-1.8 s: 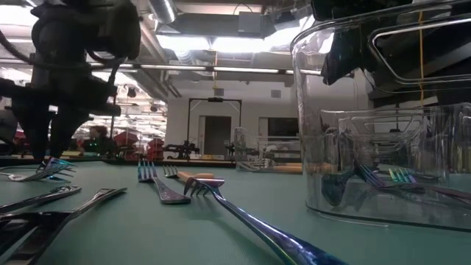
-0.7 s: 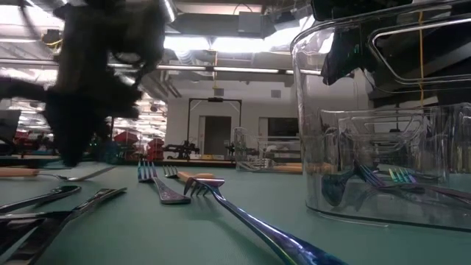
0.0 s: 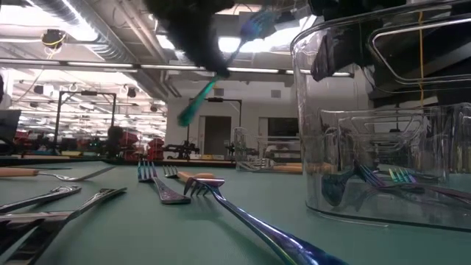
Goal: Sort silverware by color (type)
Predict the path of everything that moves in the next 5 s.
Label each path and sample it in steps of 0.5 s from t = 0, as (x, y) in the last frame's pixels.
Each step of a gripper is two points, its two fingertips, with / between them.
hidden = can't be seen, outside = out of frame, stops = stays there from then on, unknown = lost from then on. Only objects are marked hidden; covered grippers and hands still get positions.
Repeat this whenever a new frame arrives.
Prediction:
iridescent metal fork: (224, 68) (261, 37) (268, 29) (275, 21) (281, 17) (284, 18) (291, 22) (331, 31) (397, 31) (412, 66) (422, 96)
robot's left gripper: (227, 74)/(227, 74) (272, 26)/(272, 26) outside outside outside outside (284, 2)/outside (272, 27)/(272, 19) (268, 34)/(268, 26) stops
robot's right gripper: (309, 75)/(311, 79) (280, 42)/(281, 47) (266, 25)/(268, 29) (262, 16)/(263, 21) (263, 18)/(263, 19) (263, 18)/(263, 18) (275, 37)/(275, 37) (316, 48)/(316, 48) (377, 51)/(377, 51) (398, 95)/(398, 95) (440, 138)/(440, 138)

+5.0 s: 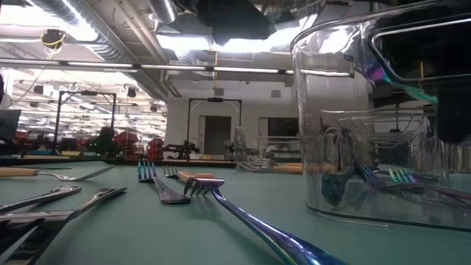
iridescent metal fork: (422, 96) (422, 105) (398, 138) (401, 177) (403, 185) stops
wooden-handled fork: (46, 174) (46, 174) (46, 174) (46, 174) (46, 174) (46, 174) (46, 174) (46, 174) (49, 174) (53, 174) (58, 174)
robot's left gripper: (267, 35)/(267, 27) (267, 35)/(267, 28) (267, 35)/(267, 28) (266, 37)/(266, 29) (241, 66)/(240, 60) (204, 94)/(203, 88) (150, 111)/(145, 107) (101, 124)/(92, 121) (41, 167)/(27, 168) (51, 164)/(39, 164) (67, 166)/(56, 165)
robot's right gripper: (440, 138)/(440, 138) (431, 151)/(431, 151) (426, 149)/(429, 152) (426, 149)/(430, 153) (416, 126)/(420, 130) (408, 97)/(409, 102) (399, 84)/(400, 89) (389, 83)/(389, 87) (389, 83)/(389, 87) (368, 89)/(369, 93) (363, 91)/(363, 94)

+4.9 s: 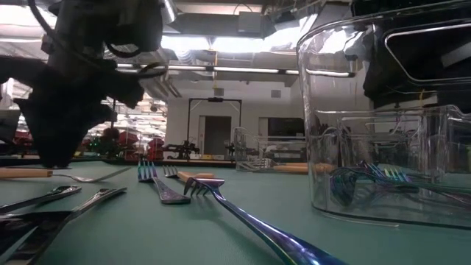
wooden-handled fork: (57, 174) (58, 174) (77, 166) (123, 146) (168, 125) (224, 88) (261, 61) (266, 51) (266, 53) (267, 54) (271, 60)
robot's left gripper: (61, 166)/(49, 165) (59, 179)/(47, 178) (57, 183)/(53, 183) (74, 165)/(71, 165) (172, 125)/(172, 124) (257, 67)/(258, 65) (267, 47)/(268, 45) (269, 39)/(270, 37) (268, 40)/(270, 37) (268, 40)/(270, 37) (269, 42)/(274, 34)
robot's right gripper: (363, 91)/(363, 94) (363, 91)/(363, 94) (362, 91)/(363, 94) (340, 69)/(340, 73) (310, 73)/(312, 78) (276, 68)/(283, 79) (259, 60)/(267, 70) (256, 59)/(262, 67) (259, 64)/(260, 65) stops

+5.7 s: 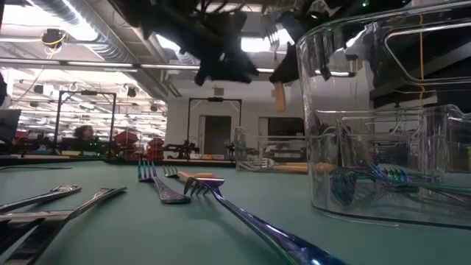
wooden-handled fork: (276, 68) (290, 83) (291, 105) (292, 121) (293, 135) (294, 150) (293, 158) (290, 164) stops
robot's left gripper: (251, 80)/(258, 74) (238, 98)/(245, 94) (238, 98)/(245, 94) (238, 98)/(245, 94) (238, 98)/(245, 94) (238, 98)/(245, 94) (238, 99)/(245, 94) (239, 98)/(246, 93) (235, 106)/(240, 101) (223, 109)/(219, 104) (185, 126)/(170, 123)
robot's right gripper: (272, 81)/(272, 81) (286, 91)/(286, 91) (286, 104)/(286, 104) (287, 135)/(287, 135) (294, 155)/(294, 155) (295, 159)/(295, 159) stops

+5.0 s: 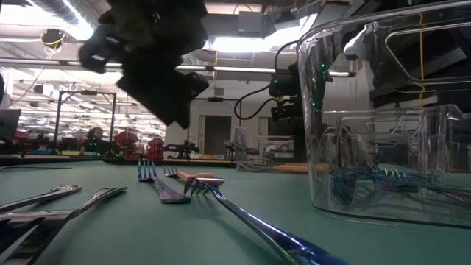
iridescent metal fork: (160, 184) (160, 184) (160, 184) (162, 184) (175, 182) (173, 164) (195, 121) (216, 100) (240, 68) (243, 65) (246, 62)
iridescent metal fork: (254, 223) (254, 223) (254, 223) (260, 223) (289, 223) (293, 223) stops
robot's left gripper: (185, 126)/(170, 123) (159, 158)/(138, 158) (170, 157)/(150, 158) (161, 186)/(143, 187) (155, 186)/(153, 187) (153, 176)/(151, 176) (179, 123)/(178, 123) (208, 104)/(207, 105) (233, 70)/(232, 71) (234, 68)/(233, 69) (236, 66)/(235, 67)
robot's right gripper: (294, 159)/(294, 159) (291, 158)/(291, 158) (291, 158)/(291, 158) (291, 158)/(291, 158) (295, 144)/(295, 144) (288, 114)/(287, 114) (283, 93)/(283, 96) (253, 66)/(254, 72) (242, 58)/(244, 64) stops

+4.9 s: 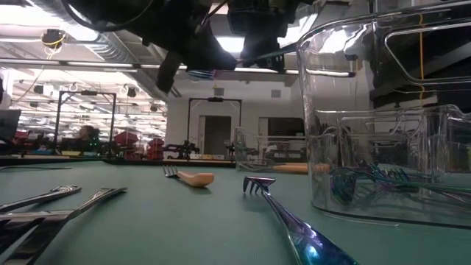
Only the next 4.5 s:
iridescent metal fork: (246, 62) (246, 63) (249, 67) (268, 63) (303, 26) hidden (375, 6) (404, 93) (410, 134) (409, 154)
robot's left gripper: (236, 65)/(235, 66) (235, 67)/(235, 68) (237, 61)/(235, 68) (240, 43)/(239, 48) (233, 59)/(230, 62) (231, 63)/(228, 65) stops
robot's right gripper: (243, 57)/(245, 63) (244, 61)/(244, 62) (244, 68)/(244, 68) (269, 66)/(269, 66) (309, 32)/(309, 32) outside outside (414, 102)/(414, 102) (418, 163)/(418, 163) (419, 164)/(421, 164)

